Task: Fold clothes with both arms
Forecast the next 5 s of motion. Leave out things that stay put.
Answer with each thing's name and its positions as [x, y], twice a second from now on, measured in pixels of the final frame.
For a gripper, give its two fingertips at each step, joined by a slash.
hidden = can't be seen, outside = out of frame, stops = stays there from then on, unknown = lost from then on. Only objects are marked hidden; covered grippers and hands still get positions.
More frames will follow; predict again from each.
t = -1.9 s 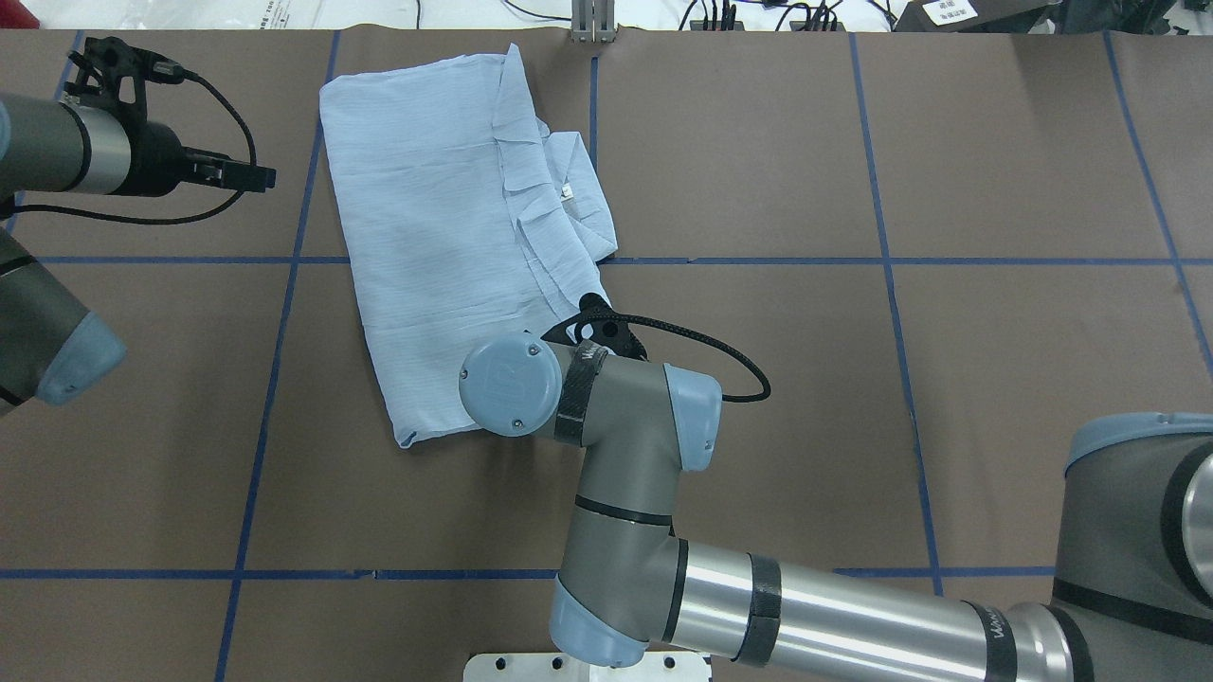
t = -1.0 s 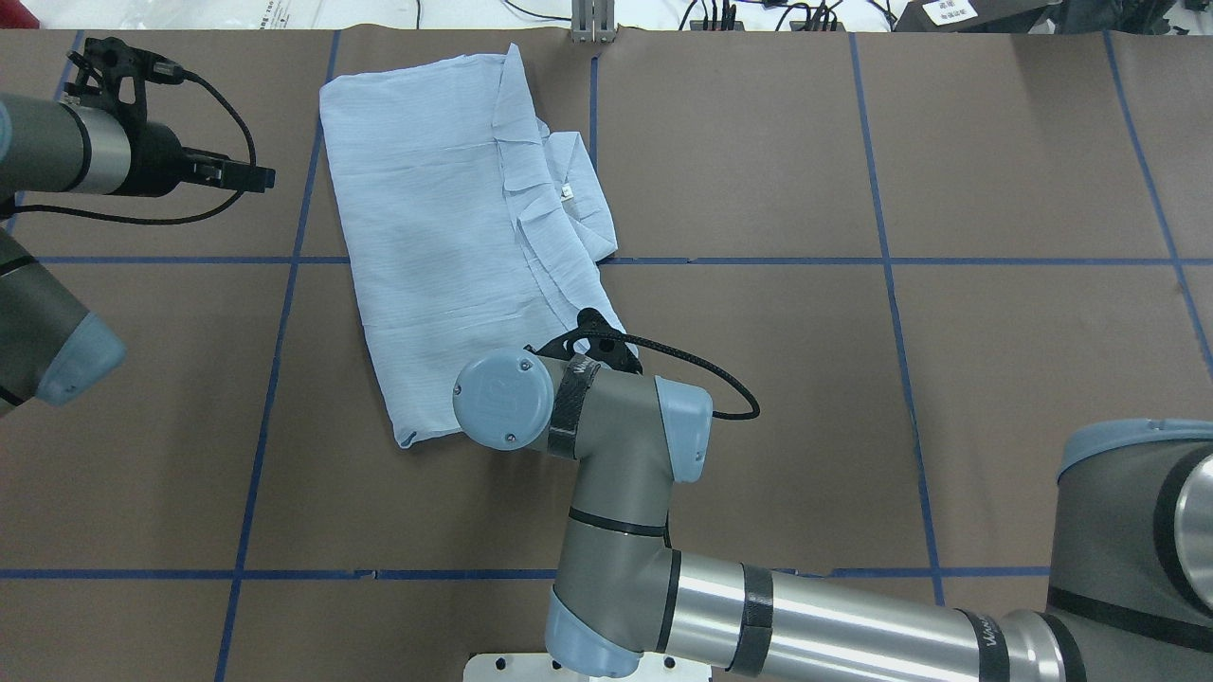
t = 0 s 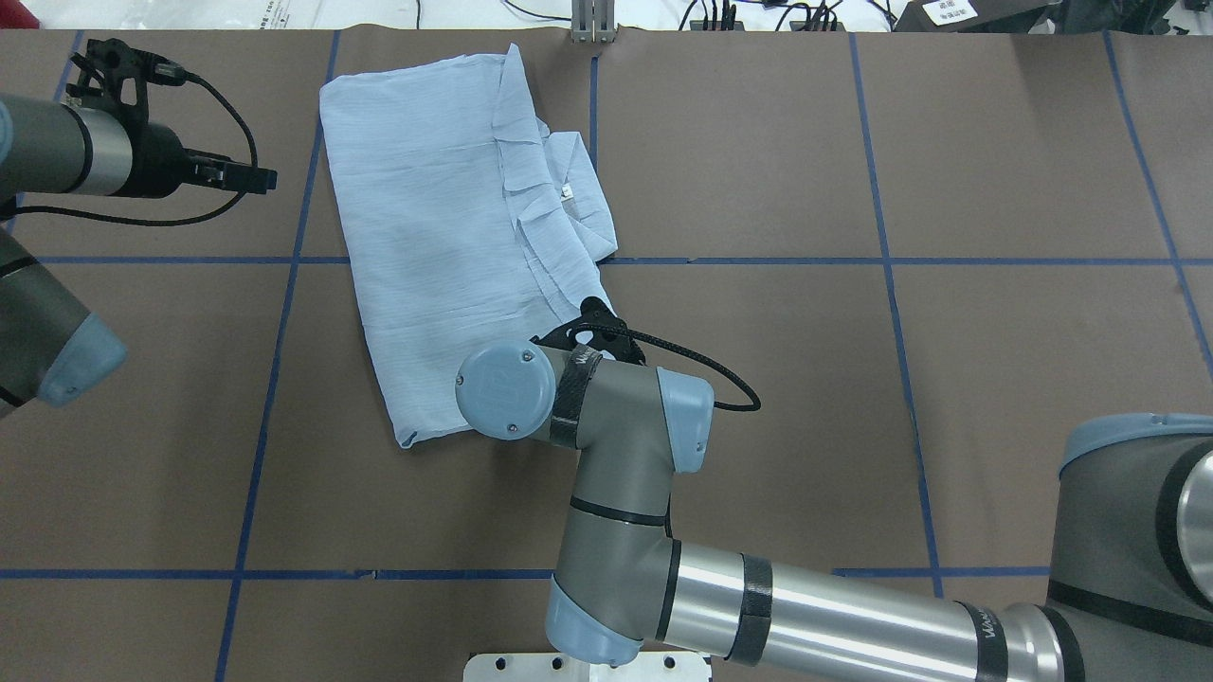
light blue shirt: [466, 244] [466, 244] [466, 244] [466, 244] [466, 244] [466, 244] [466, 244] [473, 255] [490, 283] [503, 306] [508, 321]
robot's left gripper: [207, 161]/[272, 179] [244, 206]/[308, 212] [303, 344]/[365, 329] [362, 413]/[406, 390] [400, 420]/[437, 401] [391, 423]/[430, 406] [387, 428]/[430, 412] [416, 419]/[419, 418] [442, 424]/[442, 424] [472, 513]/[472, 512] [487, 533]/[487, 533]
robot's right gripper: [572, 387]/[572, 387] [566, 379]/[566, 379] [562, 375]/[562, 375] [560, 372]/[560, 372] [561, 371]/[561, 371] [563, 371]/[563, 371] [564, 372]/[564, 372] [565, 372]/[565, 372] [605, 385]/[605, 385] [643, 458]/[643, 458] [640, 446]/[640, 446]

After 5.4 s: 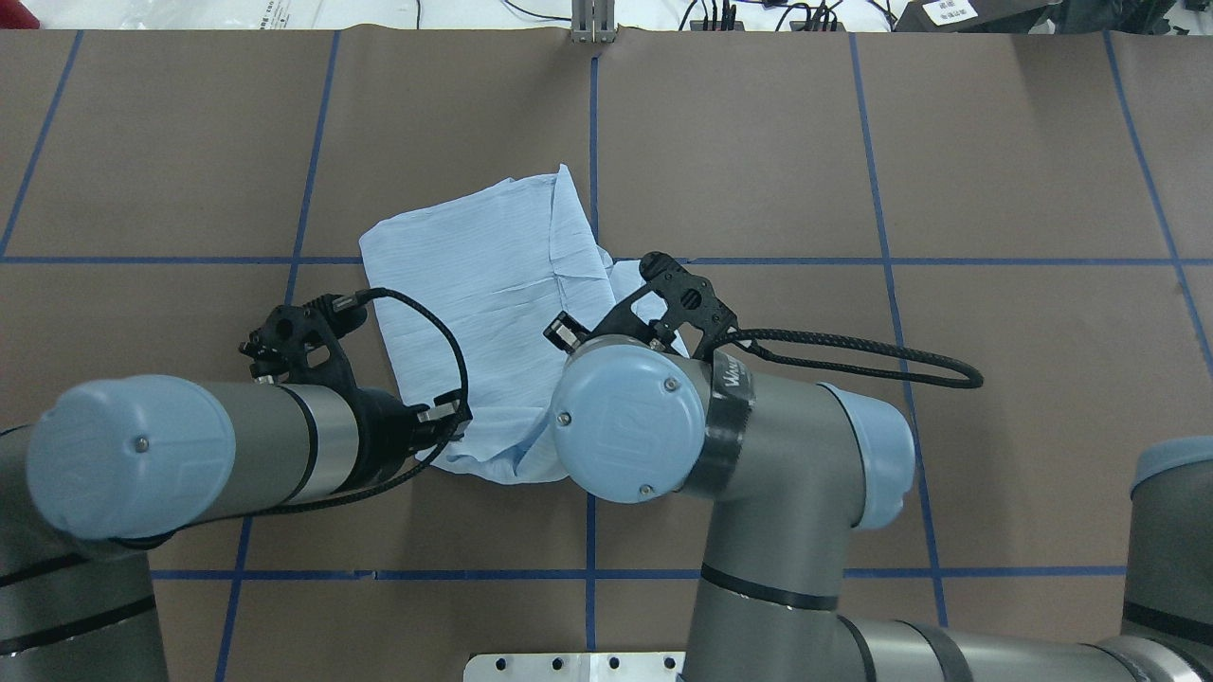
light blue shirt: [512, 333] [502, 308] [491, 290] [481, 274] [474, 264] stops
robot's left gripper: [457, 429]/[457, 429] [406, 265]/[406, 265] [373, 203]/[373, 202] [362, 196]/[363, 196] [355, 172]/[359, 171] [304, 153]/[361, 158] [263, 165]/[332, 175] stops
robot's right gripper: [603, 360]/[603, 360] [543, 243]/[543, 243] [522, 192]/[522, 192] [520, 175]/[520, 175] [516, 156]/[518, 156] [494, 107]/[549, 137] [537, 159]/[603, 188] [567, 254]/[629, 282] [570, 281]/[621, 306] [607, 287]/[608, 288] [608, 256]/[608, 256]

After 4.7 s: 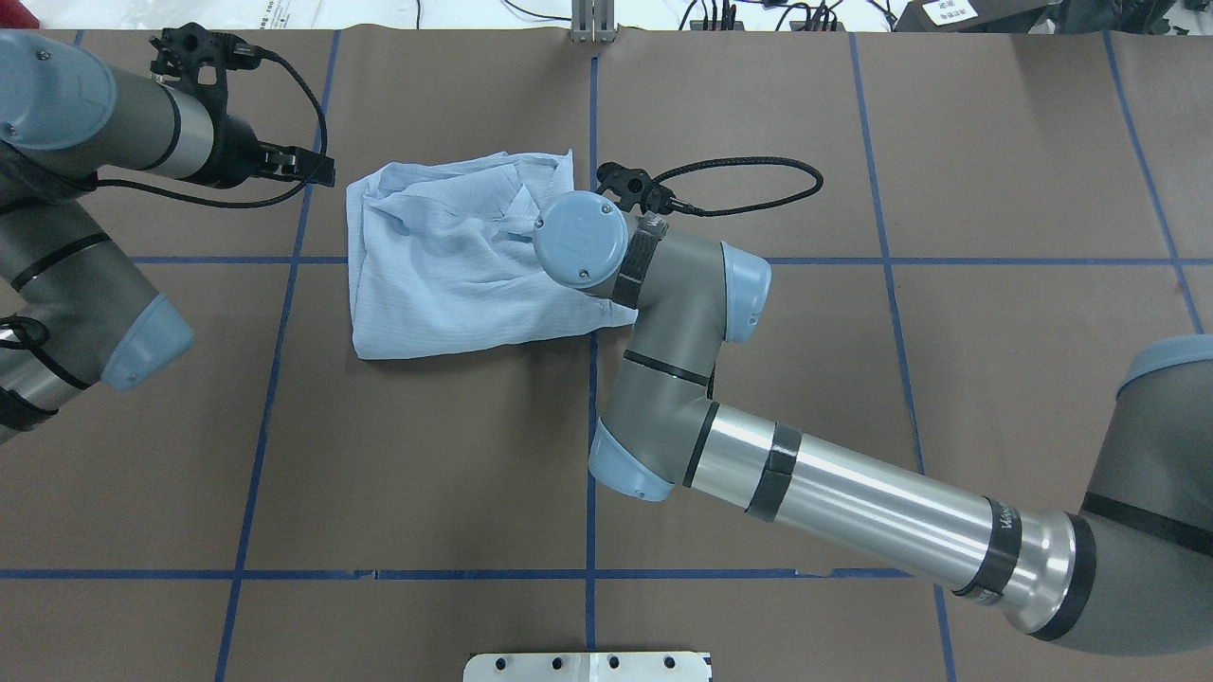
robot's left gripper: [261, 168]/[330, 177] [261, 168]/[330, 177] [260, 169]/[329, 178] [246, 182]/[314, 193] [112, 175]/[186, 207] outside outside outside outside outside outside
robot's right gripper: [612, 275]/[612, 275] [602, 249]/[602, 249] [573, 226]/[607, 240] [582, 175]/[648, 198] [721, 139]/[794, 150] [978, 143]/[1055, 138] [1184, 210]/outside outside outside outside outside

